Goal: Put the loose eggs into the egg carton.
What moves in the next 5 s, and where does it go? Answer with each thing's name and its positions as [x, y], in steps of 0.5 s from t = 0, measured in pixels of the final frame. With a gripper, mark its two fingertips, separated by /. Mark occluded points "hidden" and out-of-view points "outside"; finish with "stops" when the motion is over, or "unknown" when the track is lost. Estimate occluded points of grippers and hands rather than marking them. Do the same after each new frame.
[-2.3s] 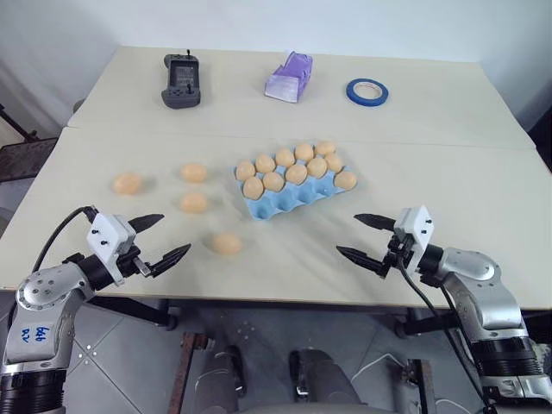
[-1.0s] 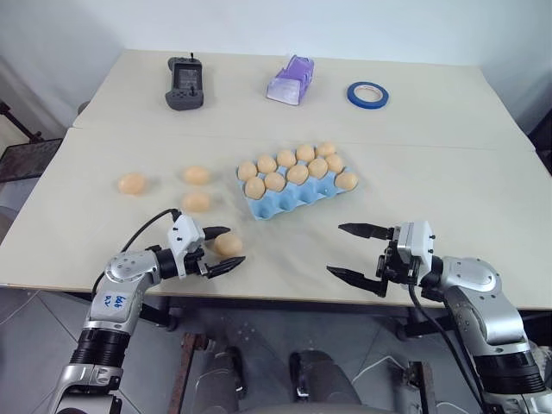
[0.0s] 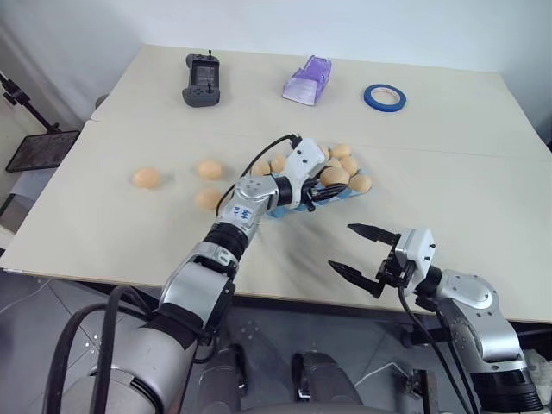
brown egg: [335, 178] [334, 181] [327, 186] [319, 191] [319, 191] [332, 179] [337, 182] stops
left gripper: [336, 167]/[348, 185] [334, 169]/[348, 186] [327, 172]/[342, 190] [319, 175]/[336, 193] [321, 179]/[330, 194] [334, 165]/[344, 179] [333, 166]/[349, 188] [297, 165]/[314, 194] [253, 189]/[273, 221] [236, 210]/[259, 242] [215, 206]/[241, 235]
right gripper: [347, 226]/[328, 260] [348, 224]/[327, 259] [347, 221]/[326, 256] [347, 218]/[324, 253] [348, 216]/[324, 250] [348, 216]/[324, 250] [351, 219]/[326, 252] [351, 221]/[327, 254] [345, 213]/[325, 248] [341, 206]/[322, 242] [340, 207]/[321, 243]

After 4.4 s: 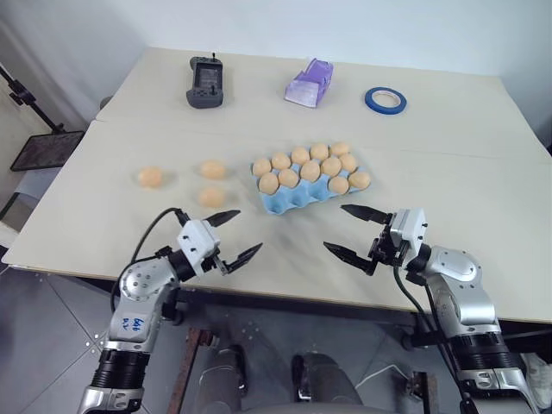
brown egg: [211, 198] [207, 198] [205, 199] [207, 200] [221, 197] [271, 180] [314, 183] [319, 187] [317, 185] stops
left gripper: [241, 210]/[263, 243] [219, 207]/[244, 237] [200, 200]/[228, 225] [196, 183]/[224, 202] [215, 187]/[238, 202] [267, 171]/[285, 188] [313, 173]/[327, 194] [310, 168]/[325, 193] [252, 163]/[270, 195] [171, 188]/[195, 218] [164, 182]/[194, 203]

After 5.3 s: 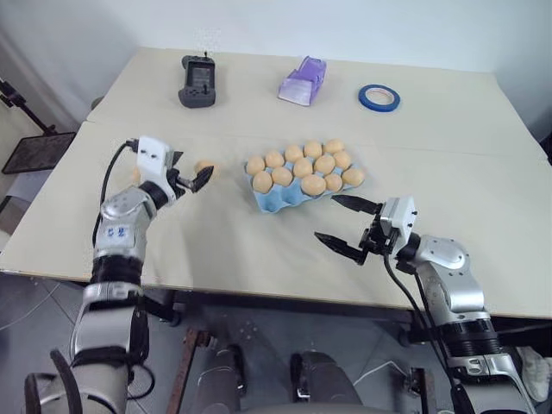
brown egg: [206, 170] [206, 171] [226, 170] [290, 173] [294, 188] [292, 192] stops
brown egg: [144, 178] [142, 179] [144, 178] [148, 176] [146, 177] [145, 178] [143, 179] [143, 179] [141, 179] [173, 166] [261, 190]
left gripper: [184, 152]/[214, 166] [197, 160]/[225, 170] [223, 160]/[242, 169] [293, 158]/[305, 182] [267, 174]/[282, 205] [195, 204]/[215, 233] [125, 223]/[161, 236] [107, 159]/[144, 163] [129, 173]/[160, 177] [166, 159]/[183, 165] [258, 178]/[269, 194]
right gripper: [331, 197]/[314, 232] [335, 198]/[315, 232] [341, 199]/[320, 233] [357, 201]/[334, 234] [357, 200]/[334, 234] [349, 203]/[329, 239] [338, 209]/[323, 245] [327, 213]/[312, 250] [328, 204]/[310, 241] [332, 208]/[314, 243] [333, 205]/[314, 241]

